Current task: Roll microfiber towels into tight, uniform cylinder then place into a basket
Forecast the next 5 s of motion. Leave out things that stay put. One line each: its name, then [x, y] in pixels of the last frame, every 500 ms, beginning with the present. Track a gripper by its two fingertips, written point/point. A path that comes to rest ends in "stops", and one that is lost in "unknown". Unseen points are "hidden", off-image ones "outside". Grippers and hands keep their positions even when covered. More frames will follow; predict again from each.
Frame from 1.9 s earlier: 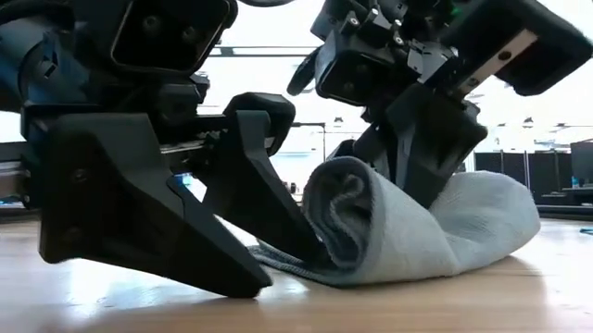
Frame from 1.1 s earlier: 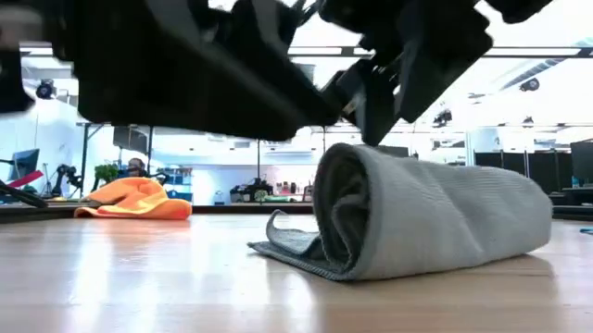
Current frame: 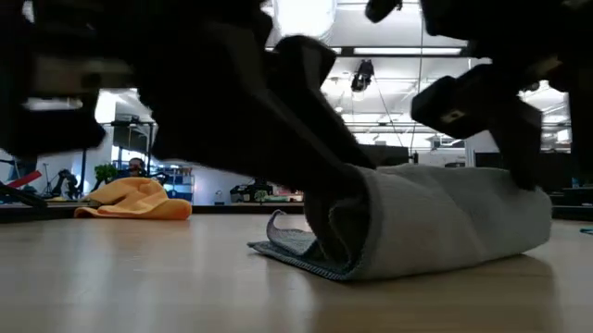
gray microfiber towel: [417, 222] [388, 235] [381, 230] [378, 228] [381, 223] [412, 207] [482, 216] [424, 213] [429, 220] [434, 228] [437, 231]
robot's left gripper: [359, 167]/[343, 179] [300, 241]/[277, 261] [299, 218]/[279, 234] [319, 165]/[306, 173] [313, 237]/[301, 252] [295, 191]/[279, 201] [245, 92]/[210, 88] [349, 134]/[339, 144] [335, 224]/[328, 241] [334, 220]/[326, 236] [335, 217]/[329, 231]
robot's right gripper: [586, 177]/[529, 189] [462, 217]/[434, 220] [479, 165]/[444, 174] [497, 185]/[412, 163] [420, 262]/[370, 216] [427, 197]/[425, 196] [483, 212]/[481, 213] [415, 223]/[409, 226] [482, 131]/[441, 158] [489, 182]/[487, 183] [503, 235]/[502, 235]

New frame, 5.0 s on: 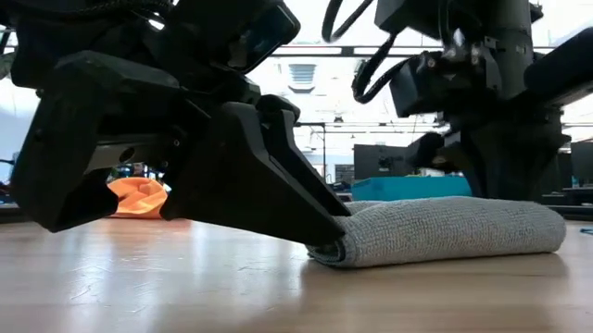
gray microfiber towel: [437, 231] [440, 223] [430, 221] [430, 219] [429, 220] [423, 219] [417, 216] [394, 209] [386, 93] [394, 152] [390, 180]
robot's left gripper: [335, 217]/[329, 231] [337, 211]/[327, 232] [329, 220]/[316, 245] [328, 220]/[315, 246] [329, 220]/[313, 248] [320, 225]/[302, 255] [327, 208]/[310, 235] [186, 156]/[161, 163] [170, 136]/[160, 128] [196, 144]/[197, 140] [194, 151]/[195, 149]
robot's right gripper: [503, 235]/[502, 235] [501, 103]/[432, 139] [480, 262]/[394, 244] [454, 255]/[390, 240] [447, 239]/[386, 230] [465, 257]/[405, 250] [445, 259]/[394, 251] [395, 243]/[393, 243] [381, 111]/[382, 111] [388, 169]/[389, 169] [377, 205]/[382, 205]

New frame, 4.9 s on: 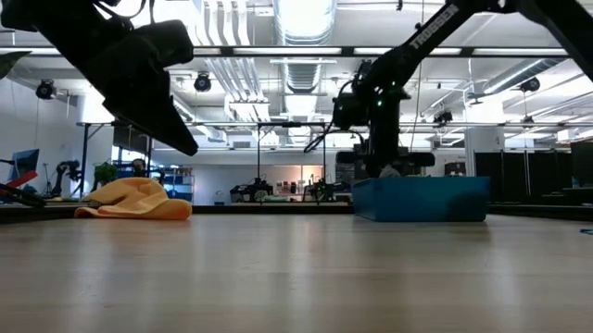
teal microfiber towel: [588, 231] [588, 231] [588, 231] [588, 231] [588, 231] [588, 231] [588, 231] [587, 231] [584, 232] [581, 232] [551, 246]
robot's left gripper: [195, 151]/[195, 148] [192, 153]/[192, 150] [190, 155]/[189, 150] [206, 112]/[208, 96] [203, 96]/[205, 79] [207, 89]/[209, 70] [225, 31]/[226, 3] outside outside outside outside
robot's right gripper: [379, 200]/[382, 200] [365, 186]/[383, 187] [371, 168]/[382, 169] [379, 210]/[379, 210] [373, 179]/[373, 179] [379, 203]/[379, 203] [366, 91]/[366, 91] outside outside outside outside

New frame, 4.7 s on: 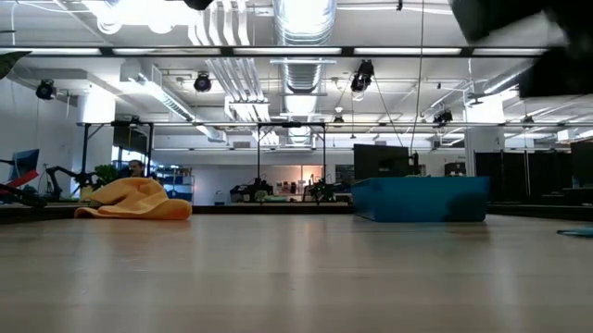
teal microfiber towel: [580, 232] [531, 256] [483, 279] [447, 260] [420, 212] [393, 164] [365, 143] [337, 140] [315, 132] [304, 115] [292, 98]
robot's left gripper: outside outside [365, 53]/outside [379, 188]/[386, 165] [354, 268]/[354, 268] [240, 26]/[240, 26] outside outside outside [247, 18]/[247, 18] outside
robot's right gripper: outside outside outside outside outside outside outside outside outside [409, 16]/[409, 16] outside

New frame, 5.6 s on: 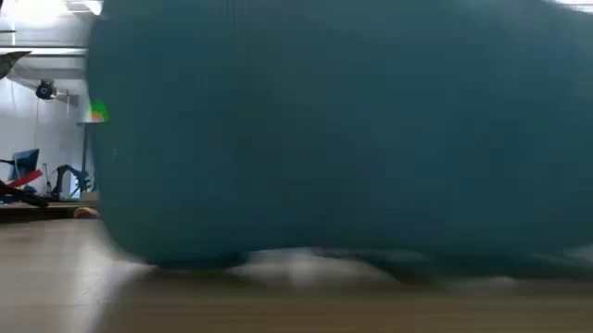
teal microfiber towel: [343, 125] [289, 93] [225, 79] [261, 123] [296, 166] [316, 217] [320, 232] [316, 240] [309, 243] [306, 238] [306, 238]
robot's left gripper: outside outside outside outside outside [164, 139]/[164, 139] [200, 164]/[200, 164] [188, 183]/[188, 183] [182, 191]/[182, 191] [169, 194]/[169, 194] [179, 172]/[179, 172]
robot's right gripper: outside outside outside outside outside [527, 105]/[527, 105] [456, 167]/[456, 167] [450, 181]/[450, 181] [443, 213]/[443, 213] [421, 195]/[421, 195] [411, 172]/[411, 172]

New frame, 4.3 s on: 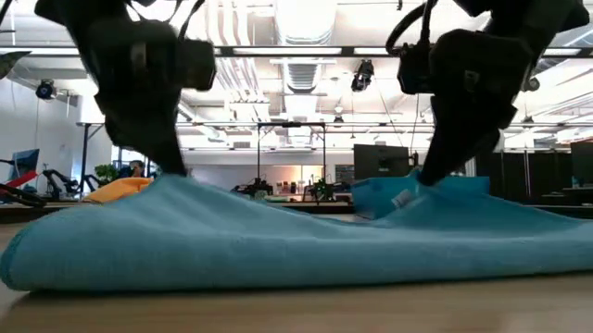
teal microfiber towel: [306, 238] [306, 238] [306, 238] [306, 238] [304, 238] [304, 238] [317, 238] [377, 234] [432, 227] [413, 224] [401, 223]
robot's left gripper: [182, 176]/[182, 176] [171, 188]/[171, 188] [167, 200]/[167, 200] [178, 205]/[178, 205] [165, 207]/[168, 208] [221, 139]/[225, 123] [230, 224]/[237, 213] [280, 169]/[289, 150] [283, 168]/[291, 152] [282, 171]/[291, 155] [270, 188]/[281, 181]
robot's right gripper: [423, 186]/[423, 186] [414, 191]/[414, 191] [413, 209]/[413, 209] [413, 226]/[413, 226] [411, 211]/[419, 211] [425, 198]/[456, 207] [419, 239]/[445, 245] [490, 227]/[491, 227] [457, 219]/[458, 219] [407, 212]/[433, 215] [372, 208]/[399, 214]

